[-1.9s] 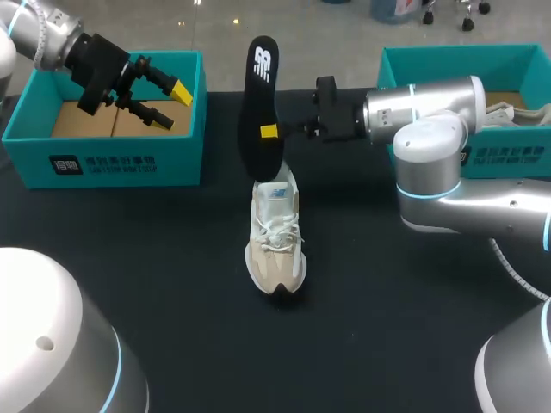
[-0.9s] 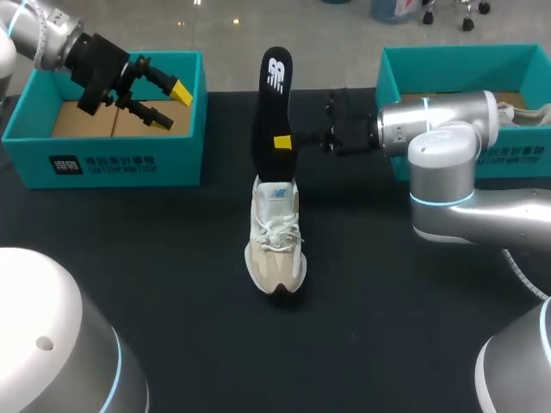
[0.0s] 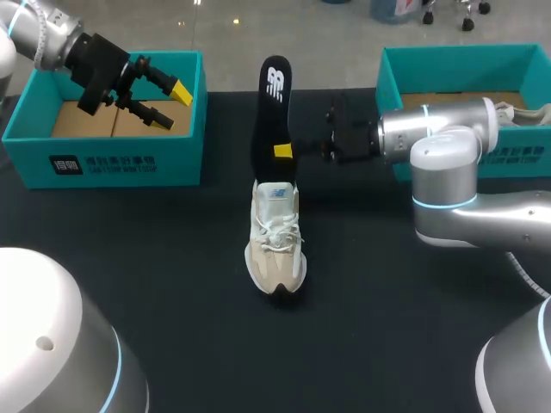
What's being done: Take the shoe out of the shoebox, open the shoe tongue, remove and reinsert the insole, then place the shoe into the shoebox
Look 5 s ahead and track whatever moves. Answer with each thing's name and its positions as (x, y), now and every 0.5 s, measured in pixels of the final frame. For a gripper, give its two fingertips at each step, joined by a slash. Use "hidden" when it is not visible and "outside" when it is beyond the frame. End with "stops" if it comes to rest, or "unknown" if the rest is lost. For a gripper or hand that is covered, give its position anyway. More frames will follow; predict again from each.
black insole: (274, 132) (275, 142) (273, 160) (272, 161) (272, 163) (271, 163) (271, 165) (271, 170) (271, 175) (271, 178) (271, 187)
right gripper: (275, 151)/(275, 154) (275, 160)/(275, 163) (274, 177)/(274, 181) (272, 179)/(272, 182) (271, 180)/(271, 183) (270, 178)/(271, 182) (271, 174)/(272, 180) (272, 177)/(272, 181) (271, 177)/(271, 182) (269, 176)/(270, 181) (271, 184)/(271, 188)

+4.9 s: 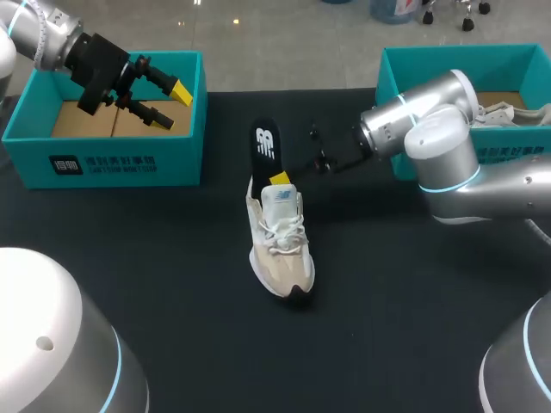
black insole: (271, 185) (272, 195) (272, 194) (273, 203) (273, 207) (273, 208) (273, 214) (274, 218) (275, 218) (275, 223) (277, 227)
right gripper: (271, 182)/(271, 186) (271, 191)/(271, 194) (268, 181)/(269, 186) (269, 187)/(269, 191) (267, 187)/(268, 191) (266, 183)/(267, 188) (267, 186)/(267, 190) (267, 188)/(267, 192) (264, 183)/(265, 188) (263, 187)/(263, 191) (264, 193)/(264, 197)

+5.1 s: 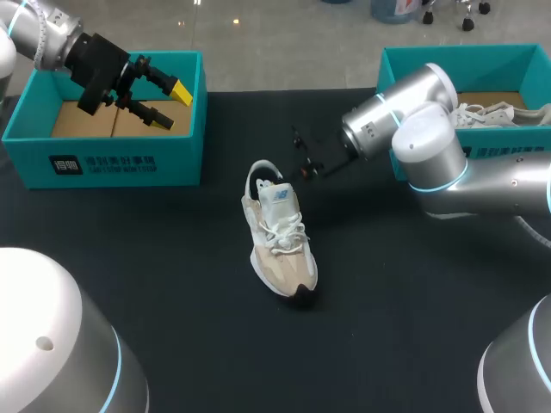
right gripper: (264, 194)/(264, 198) (257, 188)/(258, 193) (256, 184)/(257, 188) (258, 176)/(260, 180) (257, 185)/(258, 188) (254, 182)/(255, 186) (254, 169)/(256, 172) (258, 161)/(261, 163) (265, 159)/(268, 161) (267, 166)/(271, 168) (275, 168)/(278, 169)

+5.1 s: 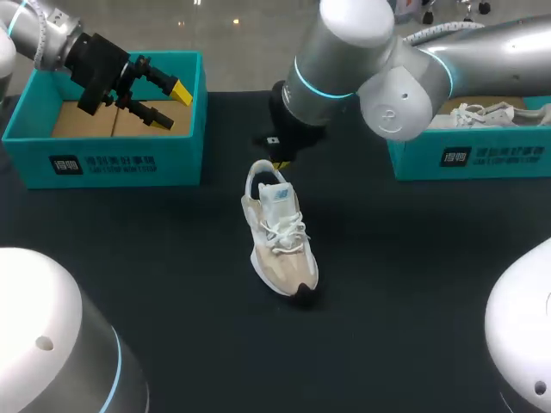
right gripper: (276, 168)/(280, 169) (270, 176)/(274, 176) (269, 187)/(273, 187) (268, 198)/(272, 198) (266, 203)/(270, 203) (266, 196)/(269, 196) (266, 197)/(269, 197) (265, 194)/(268, 194) (269, 201)/(273, 201) stops

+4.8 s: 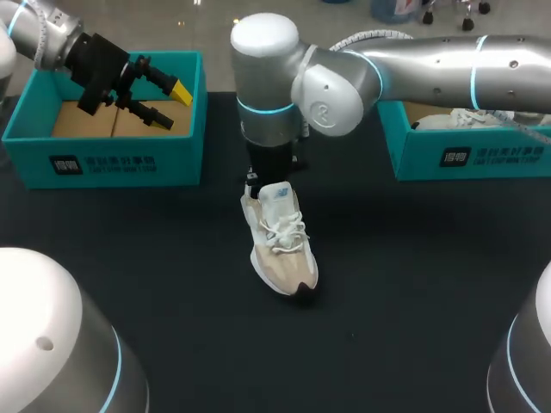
right gripper: (271, 204)/(275, 204) (271, 197)/(275, 197) (271, 193)/(275, 193) (268, 198)/(280, 195) (261, 200)/(285, 195) (253, 203)/(291, 195) (247, 202)/(296, 192) (251, 185)/(301, 176) (248, 175)/(301, 165) (254, 183)/(294, 175) (262, 193)/(285, 189)

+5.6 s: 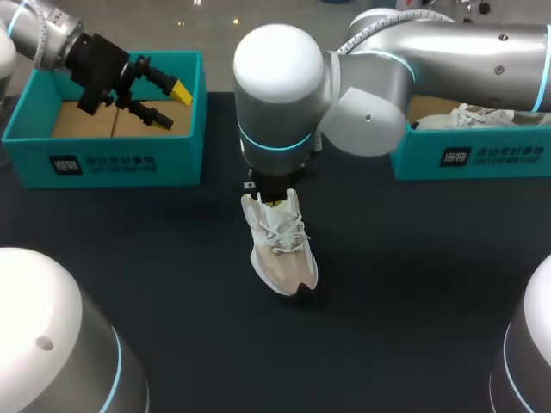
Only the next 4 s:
right gripper: (272, 206)/(275, 206) (271, 203)/(274, 203) (277, 200)/(280, 200) (277, 197)/(281, 197) (272, 195)/(276, 195) (268, 193)/(272, 193) (267, 189)/(270, 189) (268, 181)/(272, 182) (270, 173)/(275, 176)

